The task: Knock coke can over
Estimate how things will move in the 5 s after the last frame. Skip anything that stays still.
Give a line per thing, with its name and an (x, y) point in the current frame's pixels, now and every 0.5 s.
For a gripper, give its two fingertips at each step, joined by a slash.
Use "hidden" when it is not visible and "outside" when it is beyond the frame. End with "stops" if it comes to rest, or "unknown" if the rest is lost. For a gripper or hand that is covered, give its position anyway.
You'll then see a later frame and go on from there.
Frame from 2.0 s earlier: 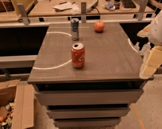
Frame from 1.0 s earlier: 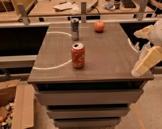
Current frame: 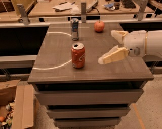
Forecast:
red coke can: (78, 55) (78, 55) (78, 55) (78, 55) (78, 55) (78, 55) (78, 55) (79, 53) (82, 49) (81, 44) (78, 43)
robot gripper: (99, 61)/(112, 32) (90, 64)/(102, 37) (87, 64)/(99, 38) (85, 68)/(98, 43) (82, 71)/(95, 47) (77, 69)/(89, 46) (72, 68)/(82, 48) (74, 62)/(82, 49) (78, 57)/(84, 46) (79, 54)/(84, 41) (79, 52)/(82, 37)

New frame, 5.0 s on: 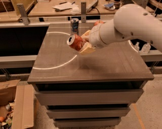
red coke can: (78, 43) (79, 46) (81, 48) (85, 49) (89, 51) (90, 52) (91, 54) (82, 51) (75, 48) (76, 49) (77, 49)
robot gripper: (79, 52)/(82, 37) (79, 55)/(80, 39) (83, 56)/(82, 41) (86, 57)/(85, 42) (89, 58)/(87, 43) (91, 58)/(87, 44) (93, 58)/(87, 45) (95, 60)/(85, 36) stops

